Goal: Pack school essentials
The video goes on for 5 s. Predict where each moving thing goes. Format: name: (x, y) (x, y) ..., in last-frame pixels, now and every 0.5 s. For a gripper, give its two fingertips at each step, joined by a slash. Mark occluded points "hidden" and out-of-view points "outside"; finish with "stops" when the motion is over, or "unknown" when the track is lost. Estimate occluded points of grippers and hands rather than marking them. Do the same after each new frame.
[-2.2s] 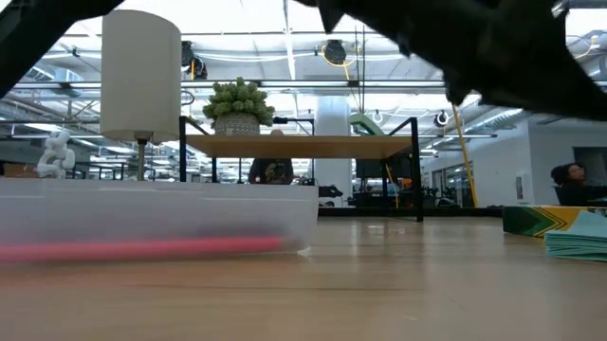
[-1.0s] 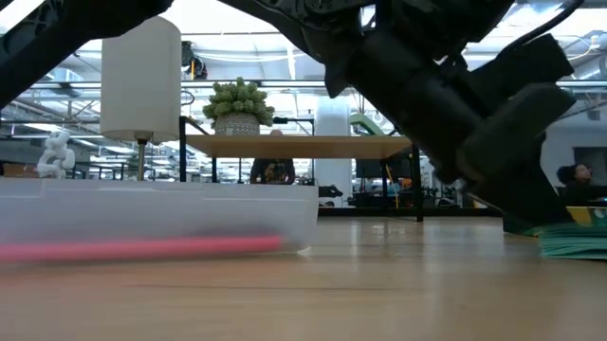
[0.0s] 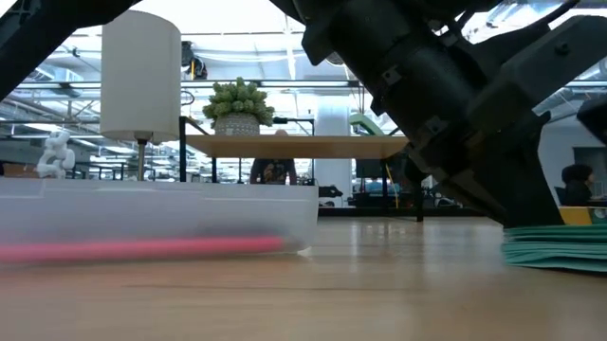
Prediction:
teal sticky note pad: (560, 247) (563, 243) (563, 240) (562, 238) (562, 238) (562, 238) (562, 238) (562, 237) (562, 237) (561, 235) (554, 213)
robot's left gripper: (537, 261)/(538, 261) (503, 276)/(505, 276) (482, 288)/(484, 288) (484, 287)/(486, 287) (484, 287)/(486, 287) (484, 287)/(486, 287) (484, 287)/(486, 287) (484, 287)/(486, 287) (487, 286)/(489, 286) (488, 285)/(490, 285) (517, 276)/(519, 276)
robot's right gripper: outside outside outside outside/(605, 183) outside/(602, 178) outside outside/(605, 191) outside/(591, 195) outside/(600, 205) outside/(599, 202) outside

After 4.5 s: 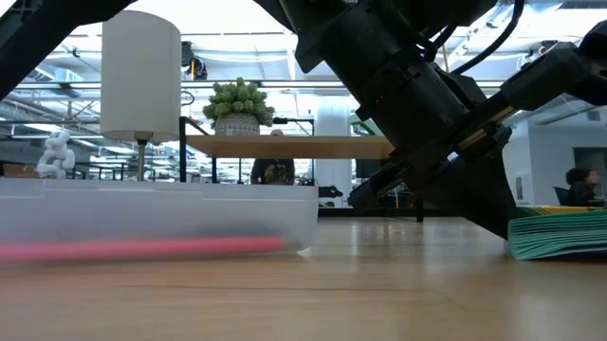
teal sticky note pad: (561, 235) (554, 213) (547, 192) (541, 170) (512, 104) (501, 98) (490, 101) (387, 83) (246, 96) (208, 138) (207, 147)
robot's left gripper: (488, 285)/(490, 285) (517, 276)/(519, 276) (515, 138)/(543, 121) (504, 6)/outside (457, 59)/(520, 41) (468, 84)/(492, 80) (478, 86)/(483, 86) (383, 68)/(385, 67) (238, 78)/(238, 78) (207, 127)/(207, 128) (209, 146)/(209, 147)
robot's right gripper: outside/(599, 202) outside outside (559, 114)/(558, 114) (516, 44)/(515, 44) (512, 44)/(510, 44) (505, 42)/(487, 47) (508, 47)/(466, 57) (526, 72)/(486, 80) stops

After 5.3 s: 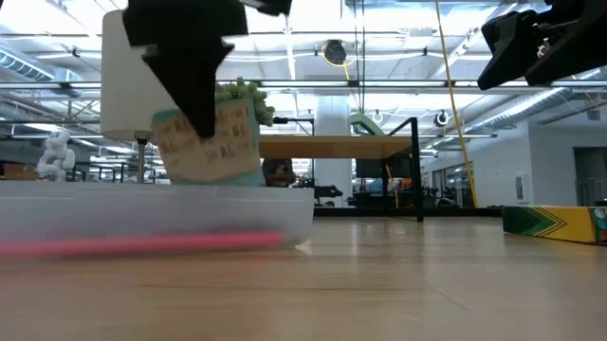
teal sticky note pad: (208, 148) (217, 161) (220, 180) (235, 200) (241, 222) (241, 222) (241, 222) (241, 222) (241, 222) (237, 218) (237, 207)
robot's left gripper: (208, 136)/(208, 137) (216, 146)/(217, 147) (221, 165)/(223, 173) (244, 175)/(254, 194) (267, 128)/(288, 137) (253, 104)/(260, 108) (227, 107)/(227, 107) (213, 189)/(213, 189) (211, 186)/(211, 186) (202, 188)/(202, 188) (199, 213)/(199, 213)

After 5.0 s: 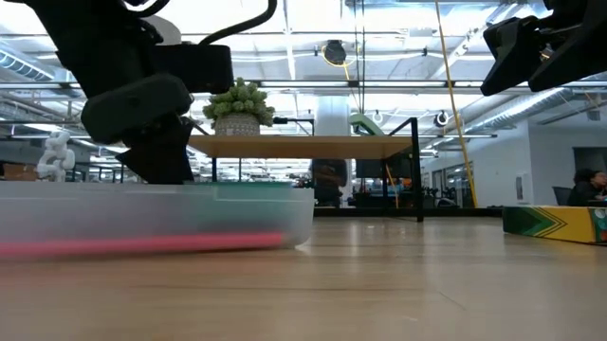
teal sticky note pad: (237, 207) (238, 215) (239, 220) stops
yellow and green crayon box: (560, 224) (560, 224) (560, 224) (560, 224) (555, 225) (544, 226) (530, 226) (525, 226) (522, 226) (518, 227) (510, 227)
robot's left gripper: (199, 213)/(199, 213) (221, 148)/(222, 148) (300, 79)/(301, 79) (316, 72)/(316, 71) (322, 107)/(323, 107) (338, 83)/(339, 83) (372, 55)/(372, 54) (481, 164)/(482, 164) (470, 204)/(471, 205) (454, 199)/(455, 199) (467, 198)/(468, 198)
robot's right gripper: (529, 80)/(489, 85) (529, 80)/(489, 86) (547, 104)/(519, 119) (553, 136)/(562, 152) (604, 181)/outside (580, 197)/(588, 197) (532, 173)/(524, 183) outside/(572, 182) outside/(589, 215) outside/(571, 205) outside/(575, 172)

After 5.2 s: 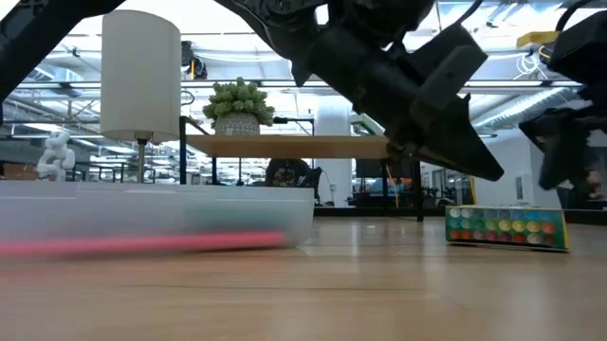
yellow and green crayon box: (506, 227) (506, 227) (506, 227) (505, 227) (496, 224) (478, 215) (474, 206) (472, 200) (478, 204) (480, 161) (481, 106)
robot's left gripper: (497, 174)/(498, 174) (489, 129)/(490, 128) (474, 140)/(475, 139) (465, 184)/(466, 184) (454, 203)/(454, 203) (435, 213)/(435, 213) (431, 215)/(432, 215) (433, 214)/(433, 214) (434, 213)/(435, 213) (429, 167)/(429, 167) (389, 58)/(394, 56)
robot's right gripper: outside/(551, 172) (567, 151)/(482, 154) (552, 162)/(480, 165) (589, 161)/(518, 169) (585, 157)/(520, 164) (602, 198)/(512, 167) (548, 216)/(484, 159) (529, 215)/(480, 175) (515, 209)/(486, 186) (507, 201)/(490, 188) (502, 122)/(486, 114)

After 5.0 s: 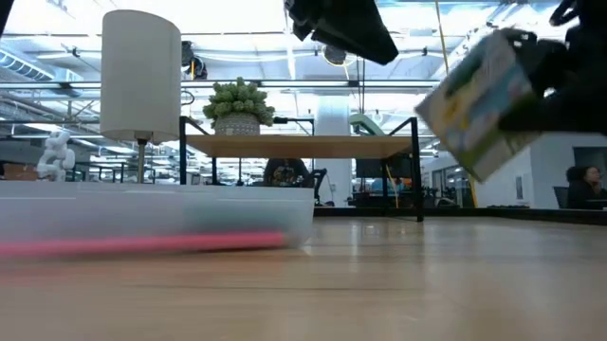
robot's left gripper: (389, 58)/(394, 56) (390, 28)/(414, 13) outside outside outside outside outside outside outside outside outside
robot's right gripper: (502, 122)/(486, 114) outside outside outside outside outside outside outside outside outside outside

